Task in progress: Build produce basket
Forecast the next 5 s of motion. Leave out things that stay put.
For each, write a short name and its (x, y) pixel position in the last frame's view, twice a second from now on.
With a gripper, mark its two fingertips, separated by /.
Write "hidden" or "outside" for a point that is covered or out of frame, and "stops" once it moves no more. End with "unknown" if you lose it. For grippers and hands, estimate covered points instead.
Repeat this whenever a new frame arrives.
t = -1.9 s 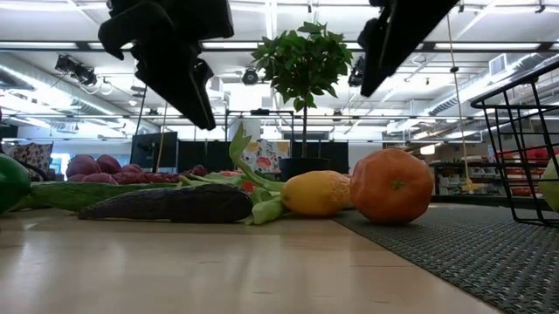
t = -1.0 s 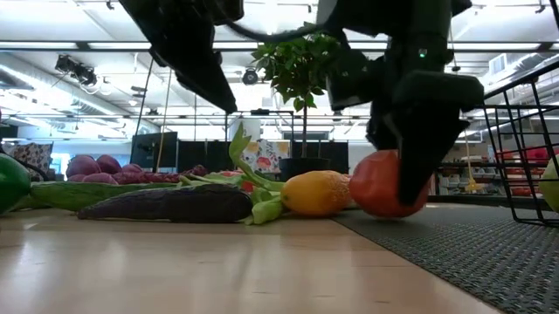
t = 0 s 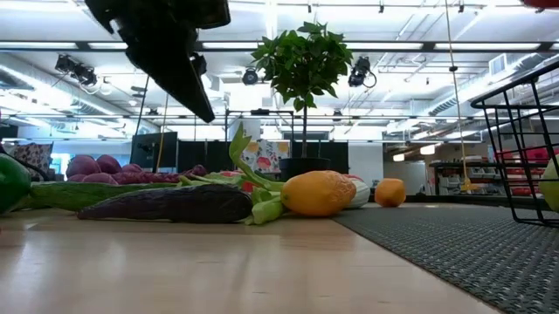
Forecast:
dark purple eggplant: (171, 204) (171, 204) (171, 204) (171, 204) (167, 204) (164, 204) (163, 205) (170, 202) (190, 183) (249, 80) (273, 10)
yellow mango: (318, 193) (318, 193) (318, 193) (318, 193) (319, 193) (319, 193) (320, 193) (320, 193) (327, 192) (372, 191) (406, 192)
light green celery: (248, 188) (248, 188) (248, 188) (248, 188) (249, 188) (250, 188) (250, 189) (252, 190) (261, 188) (288, 186) (289, 191)
robot's left gripper: (212, 123)/(208, 117) (193, 136)/(188, 133) (169, 160)/(153, 141) (160, 233)/(141, 247) (196, 179)/(196, 179) (185, 155)/(184, 153) (184, 177)/(195, 175) (195, 217)/(211, 227) (204, 214)/(206, 218) (259, 82)/(262, 74) (339, 2)/outside
robot's right gripper: outside outside outside/(522, 7) outside outside outside outside (473, 1)/(464, 40) (444, 11)/(443, 52) outside outside

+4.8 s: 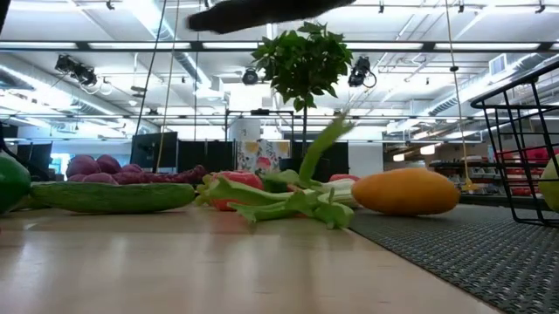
dark purple eggplant: (273, 10) hidden hidden hidden hidden (351, 9) (484, 5) hidden hidden hidden hidden
robot's left gripper: (305, 22)/(313, 12) outside outside outside outside outside outside outside outside outside outside

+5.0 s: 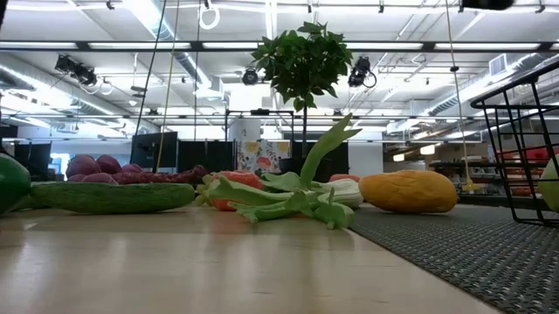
yellow mango: (408, 191) (408, 191) (408, 191) (406, 191) (405, 191) (408, 179) (431, 116) (493, 60) (556, 3) hidden hidden
robot's left gripper: outside outside outside outside outside outside (174, 50)/(181, 48) (163, 106)/(165, 106) (156, 115)/(152, 112) (153, 111)/(154, 104) (115, 104)/(117, 94)
robot's right gripper: outside outside/(347, 20) outside/(337, 28) (352, 82)/(346, 93) (415, 164)/(407, 168) (395, 187)/(393, 189) (424, 102)/(422, 109) outside outside outside outside

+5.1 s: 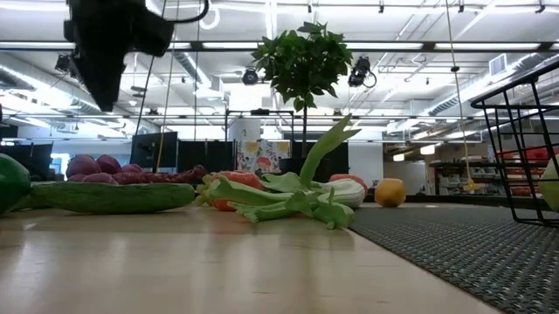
long green cucumber: (113, 197) (113, 198) (113, 198) (115, 198) (116, 198) (118, 198) (121, 197) (251, 35) hidden hidden hidden
robot's left gripper: (108, 113)/(113, 104) (108, 147)/(114, 141) (108, 199)/(116, 197) (129, 167)/(135, 161) (127, 162)/(133, 160) (119, 193)/(129, 189) (121, 213)/(129, 213) (267, 60)/(279, 39) outside outside outside
robot's right gripper: outside outside outside/(496, 13) outside/(486, 5) outside/(485, 4) outside outside outside outside outside outside

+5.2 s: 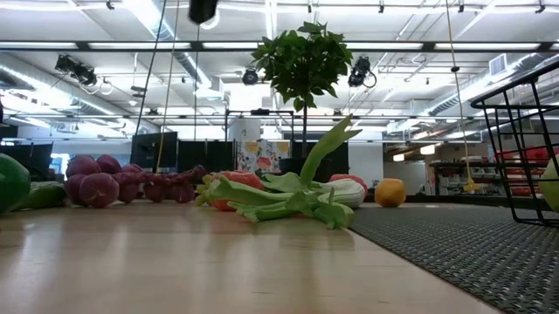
robot's left gripper: outside (204, 52)/(211, 23) (29, 30)/outside outside outside outside outside outside outside outside (185, 43)/(186, 40)

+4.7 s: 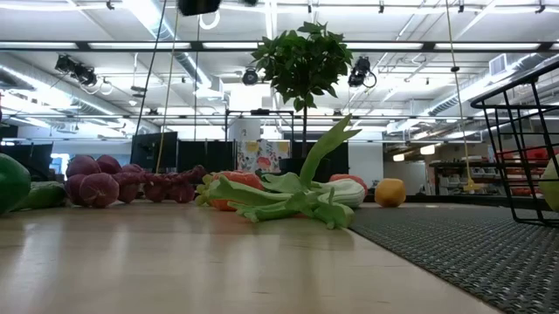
robot's left gripper: (255, 7)/(257, 2) (147, 54)/(146, 50) (70, 128)/(65, 125) (55, 92)/(55, 79) (7, 88)/outside outside outside outside outside outside outside

